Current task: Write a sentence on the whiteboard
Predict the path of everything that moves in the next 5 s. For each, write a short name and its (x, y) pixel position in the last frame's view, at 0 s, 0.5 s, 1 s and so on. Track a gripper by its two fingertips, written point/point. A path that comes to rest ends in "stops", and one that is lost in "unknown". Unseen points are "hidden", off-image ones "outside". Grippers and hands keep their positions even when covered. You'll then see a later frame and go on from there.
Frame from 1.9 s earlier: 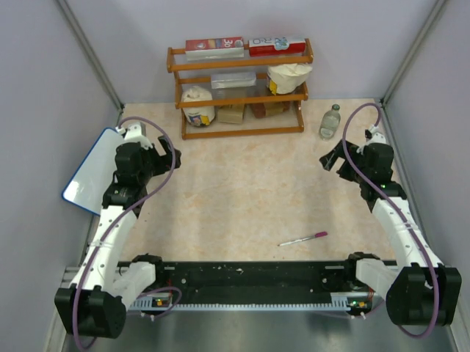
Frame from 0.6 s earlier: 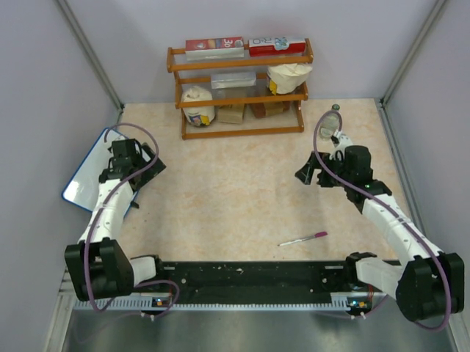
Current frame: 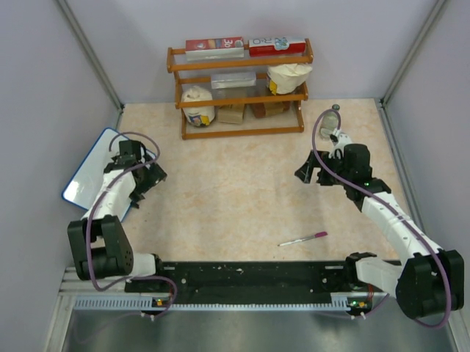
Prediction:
blue-framed whiteboard: (112, 175) (112, 175) (112, 175) (110, 175) (112, 172) (114, 170) (129, 170) (164, 161) (202, 152) (237, 148) (249, 147)
robot's left gripper: (143, 197)/(162, 180) (139, 221)/(156, 203) (135, 223)/(148, 207) (131, 212)/(140, 202) (133, 205)/(134, 204) (134, 206)/(135, 204) (143, 209)/(145, 208) (168, 199)/(170, 198) (196, 191)/(199, 191) (227, 182)/(230, 181) (234, 183)/(237, 183)
robot's right gripper: (296, 173)/(316, 173) (294, 173)/(314, 174) (293, 175)/(313, 175) (293, 175)/(313, 174) (292, 176)/(312, 176) (292, 177)/(312, 177) (292, 177)/(312, 178) (295, 177)/(315, 177) (296, 179)/(316, 179) (299, 181)/(320, 181) (300, 181)/(321, 183)

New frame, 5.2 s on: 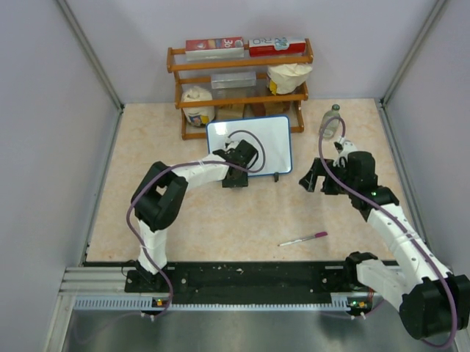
marker with magenta cap: (303, 239) (303, 239) (303, 239) (303, 239) hidden hidden (293, 227) (270, 202) (268, 187) (270, 185) (272, 183)
robot's left gripper: (231, 186)/(241, 186) (219, 199)/(242, 200) (240, 196)/(259, 207) (292, 227)/(302, 248) (288, 238)/(296, 258) (290, 237)/(296, 248) (292, 240)/(292, 240) (267, 210)/(267, 210) (262, 192)/(262, 192) (267, 191)/(267, 191) (263, 189)/(270, 194)
robot's right gripper: (300, 181)/(322, 182) (301, 181)/(323, 184) (304, 183)/(326, 188) (318, 187)/(338, 198) (319, 188)/(338, 199) (317, 192)/(337, 203) (318, 193)/(337, 204) (313, 180)/(331, 189) (279, 176)/(289, 178) (269, 175)/(269, 175) (270, 172)/(271, 172)

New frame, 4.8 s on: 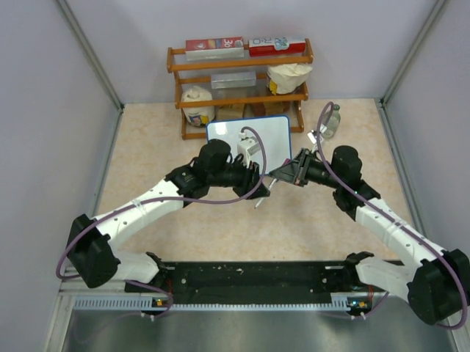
marker with magenta cap: (272, 183) (273, 182) (272, 179) (276, 179) (276, 182) (277, 184) (277, 185) (278, 188) (279, 189) (280, 189) (286, 187)
robot's left gripper: (264, 189)/(269, 193) (269, 194)/(269, 194) (266, 193)/(266, 193) (268, 193)/(268, 193) (268, 197)/(268, 197) (268, 198)/(268, 198) (268, 199)/(268, 199) (270, 202)/(270, 202) (269, 202)/(269, 202) (268, 201)/(270, 204) (241, 185)/(257, 194)
robot's right gripper: (269, 173)/(270, 173) (273, 170)/(273, 171) (274, 165)/(285, 166) (279, 175)/(282, 169) (274, 184)/(274, 181) (271, 183)/(270, 182) (270, 187)/(270, 186) (270, 188)/(270, 187) (270, 190)/(270, 188) (270, 190)/(270, 190) (275, 187)/(276, 187)

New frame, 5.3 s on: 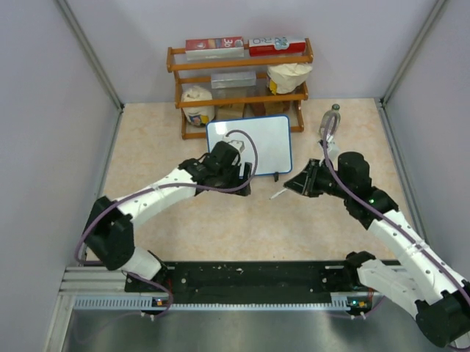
blue-framed whiteboard: (250, 147) (250, 147) (250, 147) (249, 150) (252, 162) (266, 181) (272, 187) stops
marker with magenta cap: (295, 183) (302, 180) (304, 179) (304, 180) (304, 182) (305, 186) (309, 189) stops
robot's left gripper: (229, 189)/(249, 192) (225, 195)/(241, 197) (227, 184)/(237, 184) (232, 182)/(233, 182) (232, 197)/(234, 197) (246, 220)/(249, 220) (253, 232)/(264, 234) (254, 233)/(265, 236) (230, 237)/(249, 244) (224, 210)/(250, 216) (223, 178)/(243, 178)
robot's right gripper: (285, 184)/(286, 184) (295, 179)/(296, 180) (296, 179)/(297, 179) (296, 179)/(297, 179) (296, 182)/(297, 182) (297, 186)/(299, 186) (302, 189)/(303, 190) (305, 190)/(307, 190) stops

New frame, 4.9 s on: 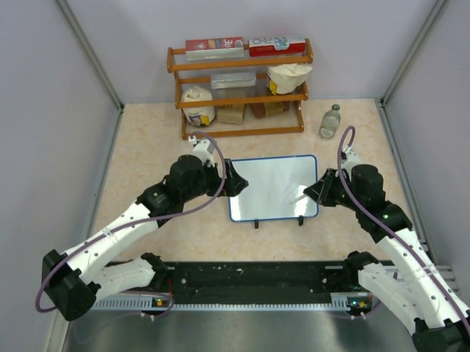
marker with magenta cap: (314, 190) (310, 187) (305, 174) (309, 168) (299, 165) (292, 167) (282, 169) (273, 169) (268, 161) stops
robot's left gripper: (225, 181)/(246, 182) (202, 169)/(218, 164) (205, 181)/(219, 176) (209, 186)/(221, 184) (222, 176)/(230, 175) (234, 180)/(238, 181) (237, 183)/(237, 183) stops
robot's right gripper: (305, 190)/(307, 190) (303, 188)/(305, 188) (296, 174)/(298, 174) (300, 168)/(301, 168) (290, 163)/(292, 163) (281, 164)/(283, 164) (272, 169)/(273, 168) (261, 167)/(263, 166) (256, 156)/(258, 156) stops

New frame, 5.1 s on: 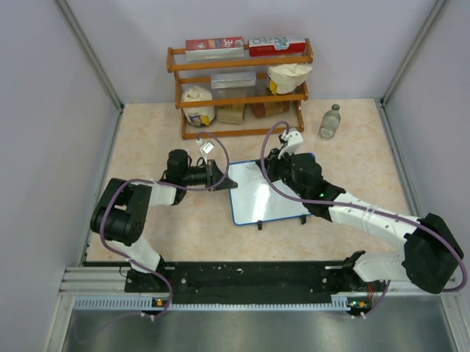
robot's right gripper: (257, 160)/(259, 160) (259, 167)/(261, 166) (261, 167)/(263, 166) (257, 158)/(258, 157) (256, 159)/(258, 158) (258, 158)/(260, 158) (259, 160)/(261, 159) (258, 163)/(260, 162) (259, 165)/(261, 165) (264, 168)/(266, 168) (263, 164)/(265, 164)

